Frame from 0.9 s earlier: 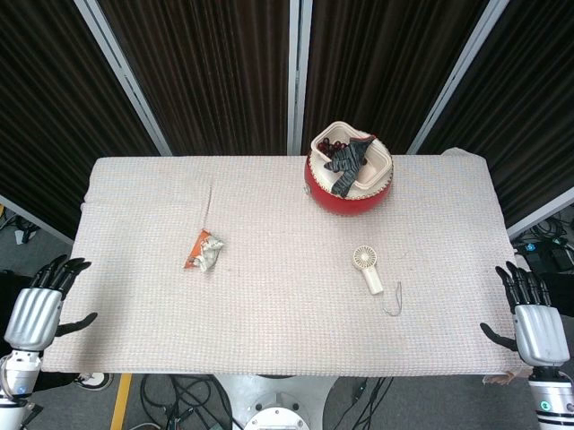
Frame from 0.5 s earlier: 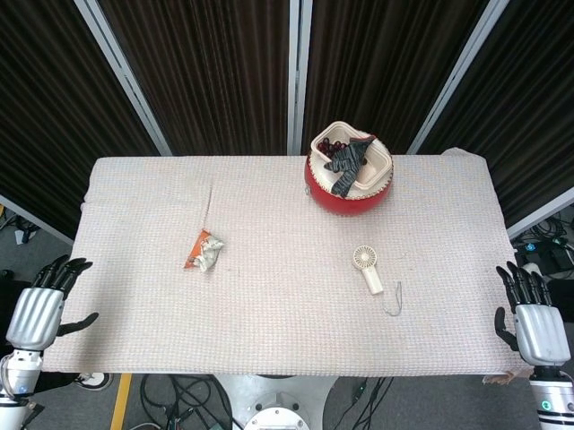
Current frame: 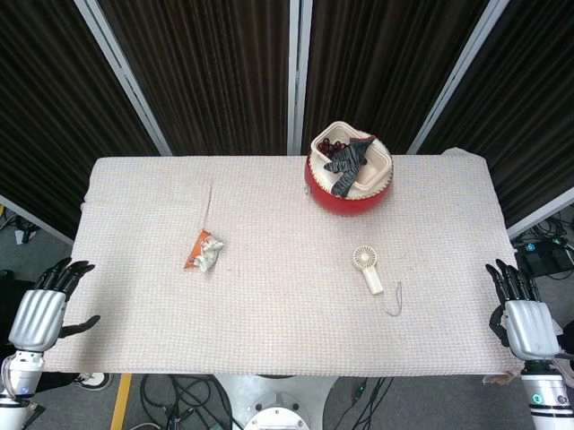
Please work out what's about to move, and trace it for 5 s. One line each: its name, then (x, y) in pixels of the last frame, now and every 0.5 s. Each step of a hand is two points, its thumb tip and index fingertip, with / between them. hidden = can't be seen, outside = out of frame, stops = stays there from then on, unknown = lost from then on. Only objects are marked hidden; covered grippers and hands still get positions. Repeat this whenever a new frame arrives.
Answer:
left robot hand: (100, 317)/(95, 265) (96, 316)/(90, 265) (91, 317)/(85, 267) (89, 318)/(82, 267) (88, 319)/(82, 268) (88, 319)/(81, 269) (87, 319)/(81, 269) (87, 319)/(80, 269) (88, 319)/(81, 268) (92, 318)/(85, 267) (93, 317)/(86, 266)
right robot hand: (502, 307)/(486, 264) (455, 290)/(441, 262) (413, 295)/(394, 270) (393, 294)/(374, 272) (392, 292)/(373, 269) (391, 291)/(373, 267) (390, 291)/(371, 267) (389, 293)/(370, 268) (397, 287)/(378, 260) (441, 287)/(427, 251) (483, 306)/(489, 257)

